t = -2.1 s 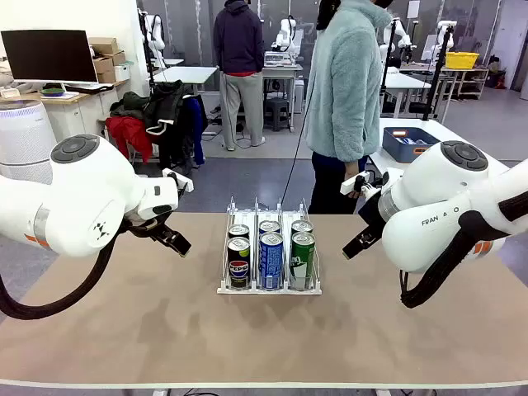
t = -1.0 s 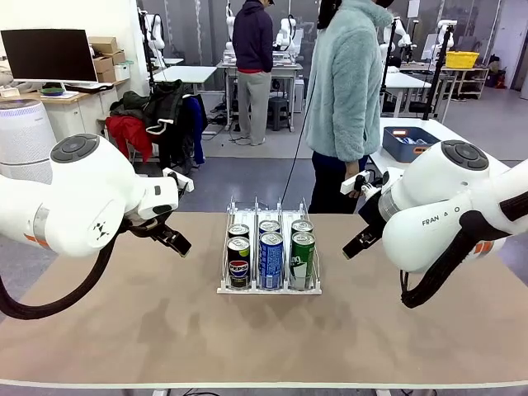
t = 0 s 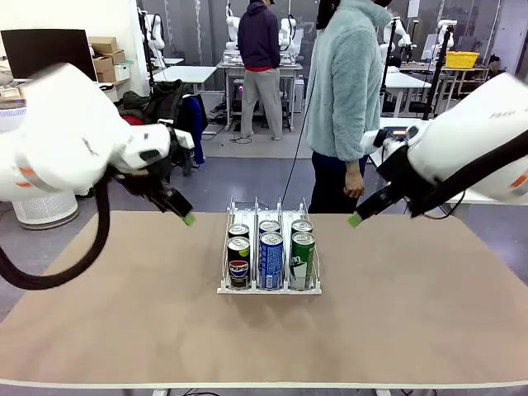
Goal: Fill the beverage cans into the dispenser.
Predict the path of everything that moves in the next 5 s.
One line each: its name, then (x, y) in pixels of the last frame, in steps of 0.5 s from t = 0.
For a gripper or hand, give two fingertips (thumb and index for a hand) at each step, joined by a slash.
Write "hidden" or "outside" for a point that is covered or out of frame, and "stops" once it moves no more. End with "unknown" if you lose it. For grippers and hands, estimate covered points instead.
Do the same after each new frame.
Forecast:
robot's left gripper: (191, 221)/(168, 209) (140, 149)/(124, 137) (107, 109)/(88, 95) (104, 94)/(82, 78) (109, 95)/(88, 81) (106, 63)/(89, 56) (103, 58)/(86, 49) stops
robot's right gripper: (371, 214)/(350, 225) (407, 154)/(389, 162) (450, 83)/(435, 86) (484, 37)/(467, 39) (485, 39)/(468, 41) (505, 51)/(490, 52) (511, 49)/(495, 50) stops

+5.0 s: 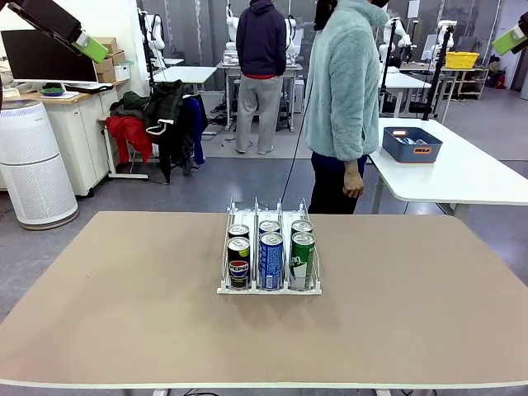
blue plastic bin: (412, 144) (412, 144) (412, 144) (411, 140) (409, 130) (408, 119) (402, 115) (397, 114) (394, 116) (377, 128) (335, 146)
hand on the left: (363, 191)/(357, 197) (362, 191)/(357, 197) (393, 162)/(388, 169) (416, 136)/(412, 145) (416, 128)/(412, 137) (417, 120)/(412, 129) (411, 117)/(405, 126) (403, 116)/(397, 125) (392, 117)/(387, 127) (359, 123)/(354, 135) (296, 132)/(289, 147)
hand on the right: outside outside outside (387, 119)/(393, 118) (388, 111)/(395, 111) (390, 104)/(397, 104) (387, 100)/(394, 100) (386, 98)/(394, 98) (389, 99)/(398, 100) (387, 110)/(397, 112) (368, 129)/(378, 135)

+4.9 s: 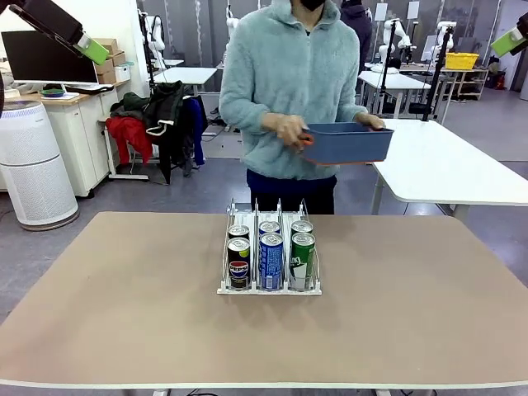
green soda can: hidden (291, 151) (279, 155) (282, 159) (289, 152) (297, 142) (365, 104) (417, 77) (408, 97) (406, 104) (407, 107)
blue plastic bin: (346, 144) (298, 156) (283, 161) (290, 165) (297, 159) (299, 159) (283, 155) (269, 152) (263, 159) (265, 160) (272, 159)
hand on the left: (309, 130)/(302, 145) (253, 140)/(248, 152) (238, 145)/(232, 156) (241, 150)/(236, 160) (247, 143)/(243, 155) (252, 141)/(248, 152) (238, 136)/(231, 146) (226, 133)/(216, 143) (219, 140)/(209, 149) (221, 140)/(211, 149) (228, 139)/(218, 148)
hand on the right: (375, 126)/(384, 130) (343, 140)/(354, 152) (331, 146)/(339, 161) (329, 148)/(336, 162) (306, 128)/(310, 139) (302, 131)/(302, 148) (354, 100)/(370, 118) (394, 78)/(423, 98) (387, 94)/(415, 117) (385, 99)/(413, 123) (385, 103)/(414, 126)

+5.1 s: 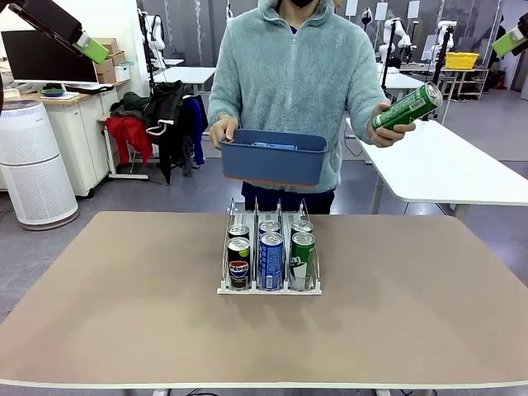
green soda can: (407, 108) (410, 109) (413, 111) (415, 111) (415, 113) (413, 115) (413, 116) (413, 118) stops
hand on the right: (385, 104)/(414, 127) (389, 105)/(417, 128) (392, 106)/(422, 128) (394, 106)/(423, 128) (394, 108)/(424, 129) (393, 109)/(422, 131) (392, 111)/(422, 132) (392, 112)/(423, 134) stops
robot's right gripper: (513, 50)/(496, 51) (490, 75)/(469, 75) (462, 95)/(445, 93) (446, 103)/(430, 103) (433, 108)/(419, 108) (424, 113)/(416, 113) (419, 110)/(415, 110) (421, 113)/(412, 113) stops

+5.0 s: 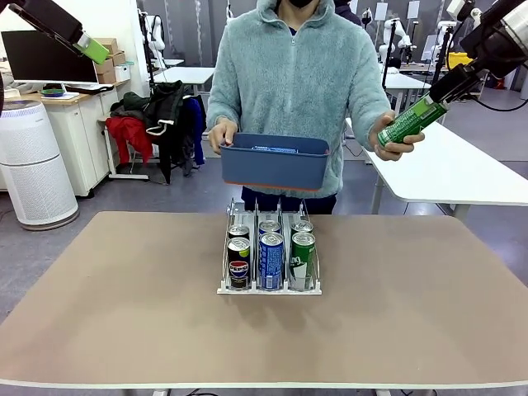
green soda can: (412, 121) (412, 121) (411, 124) (411, 125) (407, 126) (398, 128) (370, 185) (368, 191) (362, 217) (342, 250) (327, 268)
blue plastic bin: (275, 162) (272, 162) (269, 163) (272, 161) (282, 153) (291, 149) (297, 147) stops
blue soda can: (275, 155) (273, 155) (270, 157) (269, 159) hidden hidden hidden hidden hidden hidden (292, 144)
hand on the left: (229, 143)/(219, 153) (227, 143)/(217, 153) (223, 144)/(213, 154) (225, 143)/(216, 153) (234, 134)/(227, 147) (245, 128)/(238, 144) (250, 127)/(246, 142) stops
hand on the right: (391, 115)/(423, 137) (391, 115)/(423, 137) (389, 115)/(438, 156) (365, 133)/(402, 164) (326, 128)/(336, 159) (338, 125)/(343, 153) (342, 124)/(347, 150) stops
robot's right gripper: (422, 114)/(414, 114) (422, 114)/(413, 114) (420, 116)/(412, 116) (421, 116)/(412, 116) (421, 116)/(412, 116) (407, 121)/(394, 121) (378, 177)/(363, 180) (376, 182)/(363, 184) (368, 206)/(359, 211) (347, 249)/(338, 259) (328, 252)/(316, 261)

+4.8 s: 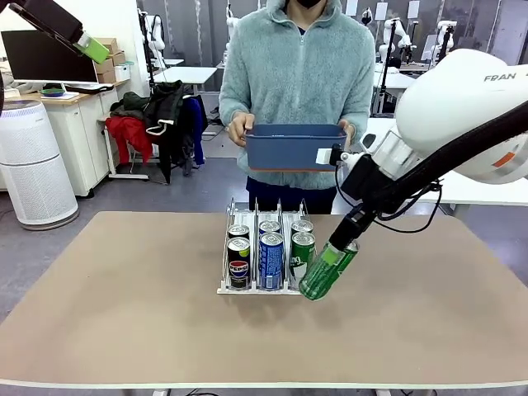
green soda can: (328, 270) (324, 266) (327, 262) (328, 260) (322, 257) (312, 254) (306, 253) (306, 261) stops
green soda can: (302, 260) (302, 260) (302, 260) (302, 260) (298, 256) (296, 250) stops
green soda can: (301, 246) (301, 246) (301, 246) (301, 246) (301, 243) (300, 238) stops
robot's right gripper: (332, 255)/(321, 264) (330, 253)/(318, 262) (332, 249)/(320, 260) (333, 250)/(321, 260) (325, 245)/(313, 255) (311, 238)/(300, 246) (308, 241)/(297, 251) (307, 250)/(297, 260) (309, 244)/(296, 260) (311, 229)/(295, 244) (317, 216)/(299, 230)

